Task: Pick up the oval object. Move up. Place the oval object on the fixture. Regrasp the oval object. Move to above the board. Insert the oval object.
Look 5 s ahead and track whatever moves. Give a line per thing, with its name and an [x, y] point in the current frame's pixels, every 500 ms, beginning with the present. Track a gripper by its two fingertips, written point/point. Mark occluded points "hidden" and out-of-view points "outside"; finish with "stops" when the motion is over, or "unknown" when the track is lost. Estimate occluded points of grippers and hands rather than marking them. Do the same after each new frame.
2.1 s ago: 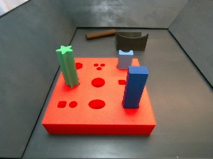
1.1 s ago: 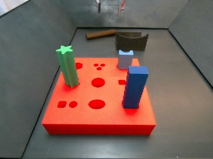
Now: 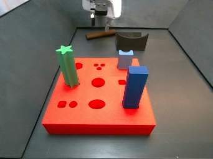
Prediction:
brown oval peg: [101, 34] [101, 34] [101, 34] [101, 34] [100, 33] [100, 31] [100, 27] [100, 19] [100, 10] [100, 0] hidden
gripper: [107, 32]/[94, 27] [105, 35]/[95, 29] [104, 39]/[97, 33] [104, 39]/[98, 32] [102, 36]/[99, 33] [102, 35]/[99, 32] [103, 31]/[100, 28] [102, 23]/[99, 21] [103, 13]/[100, 11] [103, 3]/[99, 1] outside

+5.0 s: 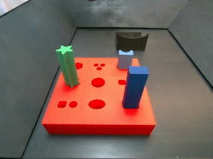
brown oval peg: hidden hidden [123, 2] [133, 1] [135, 0] [134, 3] [133, 13] [133, 28] [132, 35] [133, 37] [133, 37]
gripper: outside [121, 1]/[112, 1] [129, 2]/[119, 2] [138, 4]/[128, 4] [141, 4]/[131, 5] [142, 4]/[131, 5] [139, 17]/[129, 17] [138, 33]/[129, 33] [138, 37]/[129, 37] [145, 30]/[125, 29] [149, 14]/[127, 14]

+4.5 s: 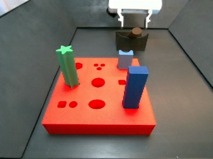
gripper: [145, 30]/[125, 29] [149, 14]/[127, 14] [139, 13]/[116, 12] [126, 13]/[104, 12] [116, 31]/[94, 28] [114, 37]/[95, 30] [112, 38]/[98, 27] [110, 39]/[102, 23] [107, 39]/[105, 18] [104, 38]/[106, 17] [103, 38]/[106, 16]

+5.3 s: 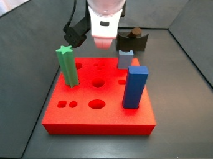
brown oval peg: [133, 37] [133, 37] [133, 37] hidden hidden [138, 19] [141, 4] hidden hidden hidden [90, 1]
gripper: [104, 38]/[105, 16] [113, 38]/[113, 16] [122, 38]/[122, 16] [129, 39]/[130, 17] [134, 33]/[134, 23] [139, 19]/[138, 8] outside outside outside outside outside

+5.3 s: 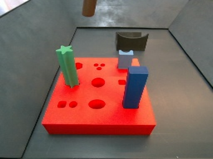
brown oval peg: [90, 2] [93, 3] [97, 4] [99, 4] [107, 6] [115, 13] [112, 23] [111, 33] [108, 53] [100, 69] [95, 76]
gripper: outside outside outside outside outside outside outside [112, 11]/[110, 3] [107, 43]/[109, 33] [93, 63]/[97, 50] [90, 67]/[95, 55]

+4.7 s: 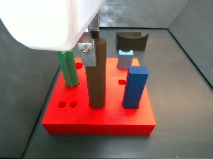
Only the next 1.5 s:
brown oval peg: [96, 74] [95, 78] [95, 84] [95, 93]
gripper: [91, 65]/[96, 53] [91, 68]/[95, 56] [91, 79]/[95, 67] [91, 88]/[96, 76]

